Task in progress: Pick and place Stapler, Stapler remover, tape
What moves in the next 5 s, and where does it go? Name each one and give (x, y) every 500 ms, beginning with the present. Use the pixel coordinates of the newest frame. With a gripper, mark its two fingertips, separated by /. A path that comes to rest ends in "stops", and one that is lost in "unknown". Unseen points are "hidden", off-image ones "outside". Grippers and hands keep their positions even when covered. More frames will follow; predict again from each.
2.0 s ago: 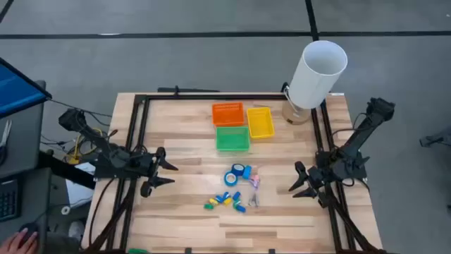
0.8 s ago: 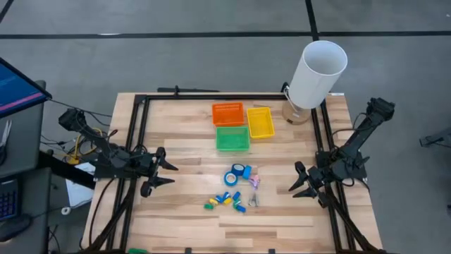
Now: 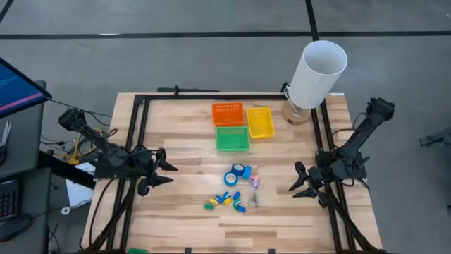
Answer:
robot's left gripper: (177, 170)/(173, 179) (177, 156)/(175, 164) (179, 151)/(178, 161) (183, 176)/(178, 186) (207, 165)/(205, 175) (214, 158)/(212, 168) (211, 168)/(208, 178) stops
robot's right gripper: (292, 197)/(289, 191) (292, 197)/(289, 191) (290, 194)/(287, 189) (286, 173)/(285, 167) (283, 157)/(282, 151) (268, 169)/(268, 162) (252, 170)/(251, 164) (254, 172)/(252, 167) (255, 168)/(254, 162) (253, 167)/(252, 162) (250, 174)/(245, 163)

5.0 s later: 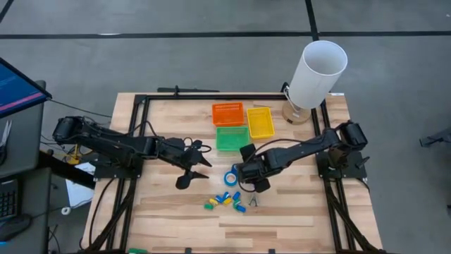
light blue tape roll: hidden hidden hidden hidden (249, 164) (249, 164) (250, 165) (252, 166) (255, 164) (258, 146) (261, 127)
robot's left gripper: (211, 168)/(208, 178) (211, 168)/(208, 178) (211, 168)/(208, 178) (211, 168)/(208, 178) (210, 169)/(207, 179) (209, 172)/(206, 182) (209, 172)/(207, 182) (209, 172)/(207, 182) (211, 170)/(208, 180) (216, 156)/(215, 166) (212, 160)/(211, 170)
robot's right gripper: (250, 174)/(245, 163) (251, 174)/(246, 165) (250, 174)/(246, 164) (244, 170)/(246, 159) (243, 159)/(251, 151) (242, 162)/(250, 155) (246, 164)/(254, 157) (246, 165)/(251, 160) (252, 162)/(254, 159) (258, 112)/(262, 110) (259, 115)/(263, 113)

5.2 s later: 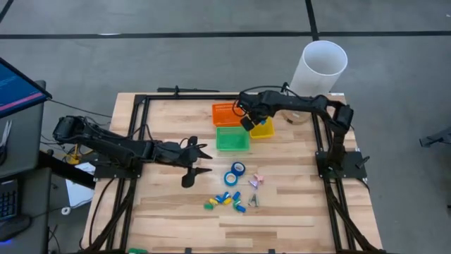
dark blue tape roll: (238, 169) (238, 169) (238, 169) (238, 169) (238, 169) (238, 169) (240, 160) (245, 147) (248, 138) hidden hidden
robot's left gripper: (212, 159)/(212, 170) (212, 159)/(212, 170) (212, 163)/(211, 173) (216, 174)/(213, 185) (217, 172)/(214, 182) (217, 167)/(215, 177) stops
robot's right gripper: (258, 117)/(261, 115) (257, 118)/(264, 112) (249, 120)/(256, 113) (242, 174)/(242, 164) (241, 177)/(240, 168) (241, 178)/(240, 170) (241, 176)/(240, 171) (244, 169)/(244, 169) (254, 131)/(255, 130) (262, 130)/(263, 128) (260, 133)/(263, 127)

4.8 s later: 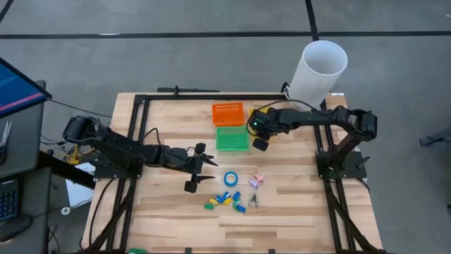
light blue tape roll: (230, 179) (230, 179) (230, 179) (230, 179) (230, 179) (233, 175) (243, 142) hidden hidden hidden hidden
robot's right gripper: (261, 133)/(262, 129) (251, 135)/(254, 127) (233, 166)/(234, 158) (231, 176)/(231, 166) (231, 179)/(231, 170) (233, 172)/(233, 170) (249, 123)/(250, 121) (259, 113)/(260, 112) (262, 115)/(264, 113) (263, 113)/(267, 108) (251, 126)/(255, 121)

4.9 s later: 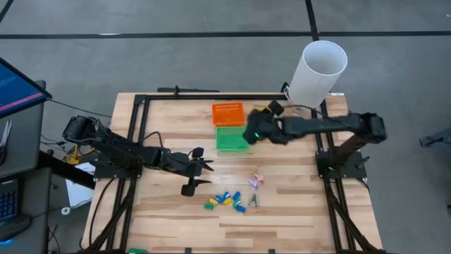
robot's left gripper: (213, 172)/(211, 182) (209, 190)/(204, 200) (211, 190)/(207, 200) (217, 186)/(214, 196) (222, 181)/(221, 191) stops
robot's right gripper: (252, 117)/(257, 112) (249, 167)/(251, 161) (249, 172)/(251, 166) (250, 172)/(252, 166) (263, 175)/(265, 170) (265, 182)/(267, 177) (268, 185)/(269, 180) (262, 183)/(264, 178) stops

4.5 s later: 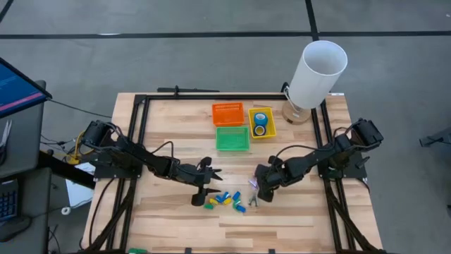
pink staple remover: (259, 179) (254, 176) (250, 174) (245, 172) (242, 176) (239, 179) (240, 181) stops
robot's left gripper: (222, 181)/(221, 191) (222, 181)/(221, 191) (222, 181)/(220, 191) (229, 179)/(227, 190) (230, 171)/(229, 183) (233, 177)/(231, 188) (237, 173)/(235, 184) (241, 176)/(239, 187) (244, 176)/(242, 188) stops
robot's right gripper: (261, 182)/(262, 178) (261, 180)/(262, 179) (257, 169)/(258, 169) (247, 174)/(247, 174) (242, 180)/(242, 180) (242, 180)/(242, 180) (243, 183)/(243, 183) stops

